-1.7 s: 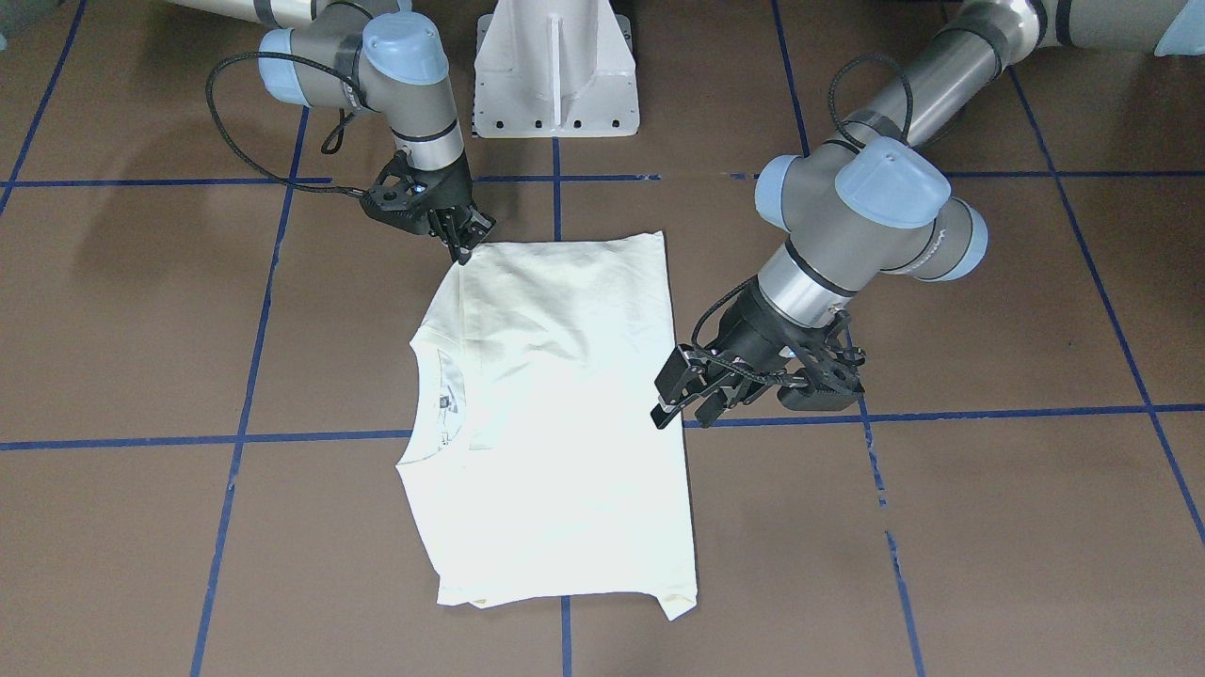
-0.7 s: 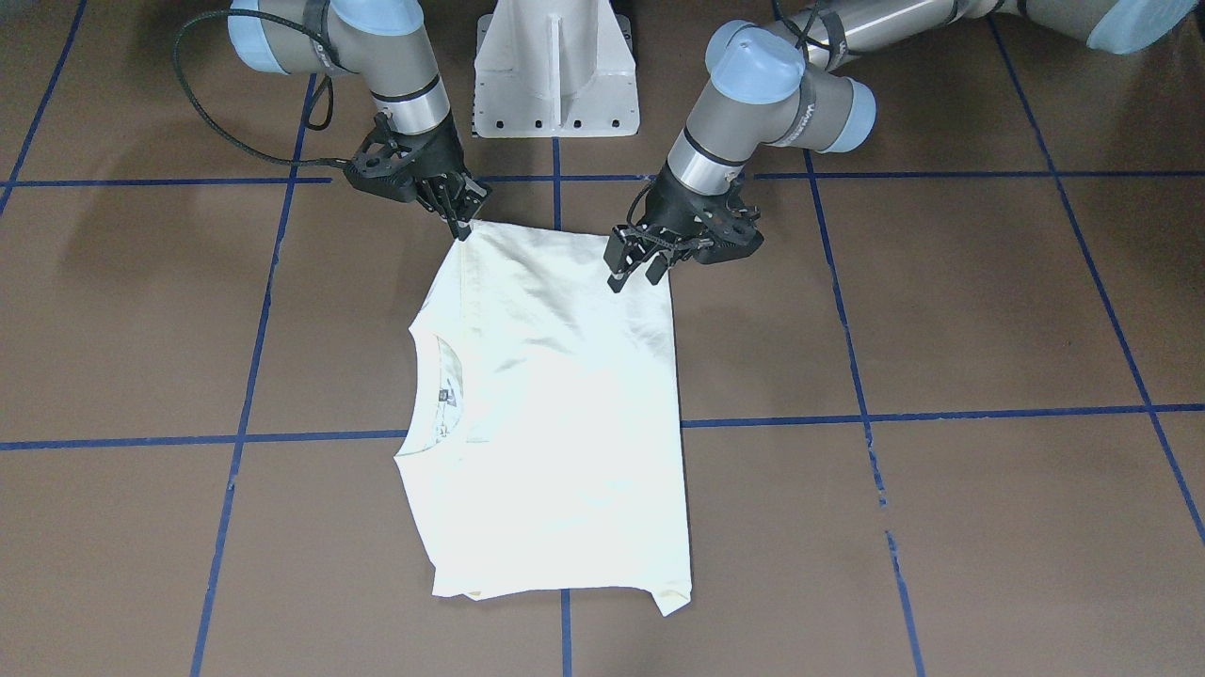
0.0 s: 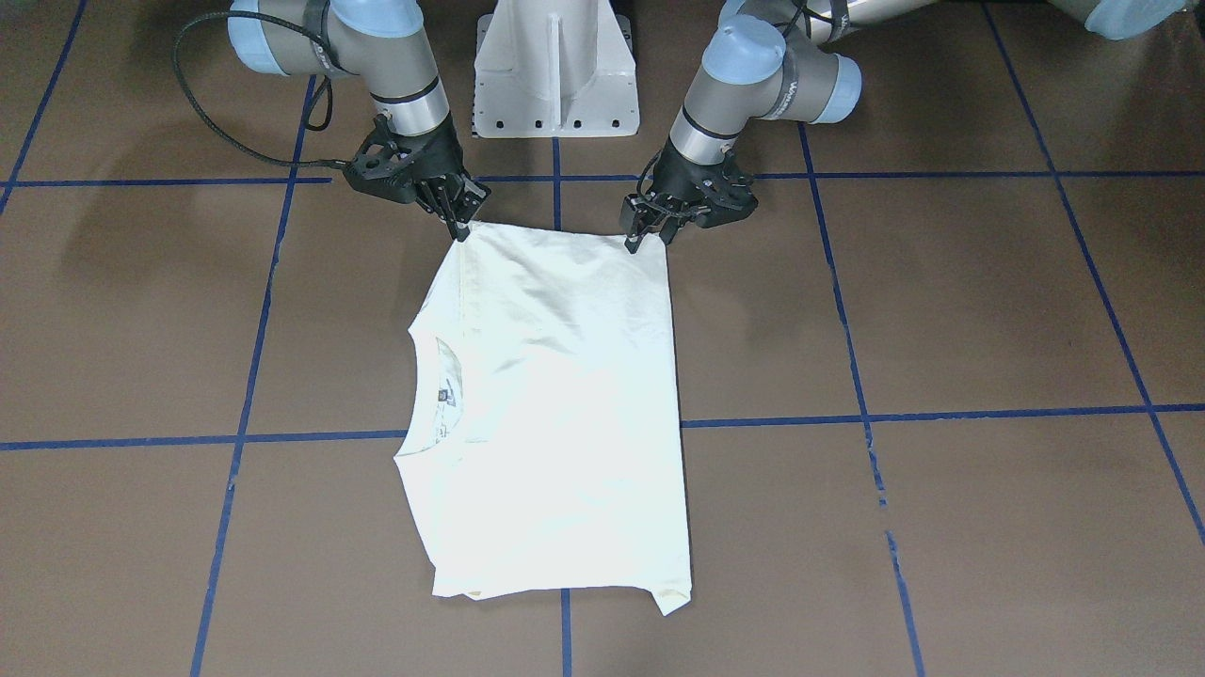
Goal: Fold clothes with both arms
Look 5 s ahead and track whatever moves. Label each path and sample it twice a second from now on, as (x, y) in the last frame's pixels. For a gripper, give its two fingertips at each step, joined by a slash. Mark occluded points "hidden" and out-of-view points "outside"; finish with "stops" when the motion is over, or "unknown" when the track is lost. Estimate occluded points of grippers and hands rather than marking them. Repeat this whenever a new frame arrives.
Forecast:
white T-shirt: (554, 418) (554, 418) (553, 408) (551, 391) (549, 371) (540, 348) (539, 382) (538, 410) (535, 416) (532, 422) (529, 427)
robot's left gripper: (660, 244)/(629, 252) (664, 243)/(634, 252) (659, 244)/(638, 250) (645, 242)/(644, 242) (633, 189)/(631, 190) (625, 163)/(623, 163) (637, 297)/(636, 298) (634, 397)/(632, 397) (652, 445)/(633, 450) (684, 428)/(675, 429) (630, 381)/(630, 381)
robot's right gripper: (462, 240)/(461, 239) (462, 240)/(461, 240) (462, 240)/(460, 240) (461, 241)/(459, 240) (470, 195)/(469, 195) (454, 180)/(452, 180) (430, 318)/(429, 318) (424, 406)/(423, 406) (420, 448)/(419, 448) (422, 454)/(421, 453) (417, 465)/(411, 462)

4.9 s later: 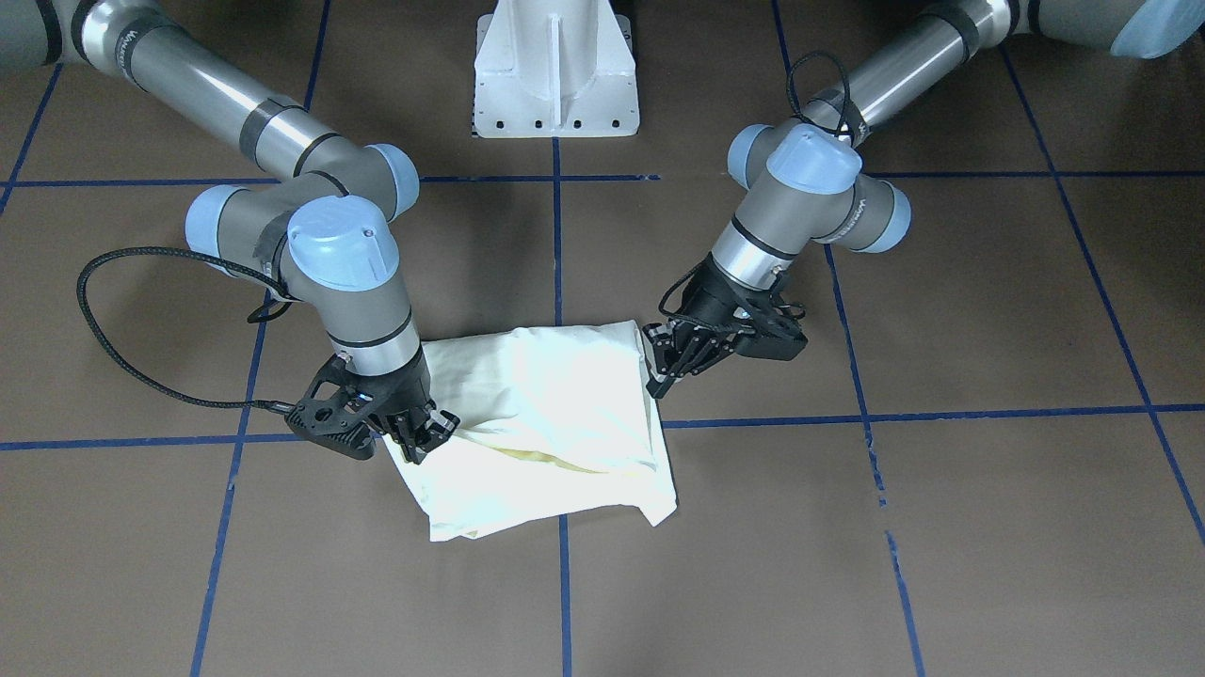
robot's left gripper: (640, 389)/(640, 389) (600, 349)/(600, 349) (615, 350)/(615, 349) (640, 369)/(640, 369) (710, 367)/(710, 366) (913, 354)/(913, 354) outside outside outside stops
robot's right gripper: (419, 462)/(414, 460) (423, 476)/(384, 461) (418, 470)/(353, 444) (411, 461)/(347, 435) (345, 450)/(279, 428) (108, 445)/(30, 434) outside outside outside outside outside

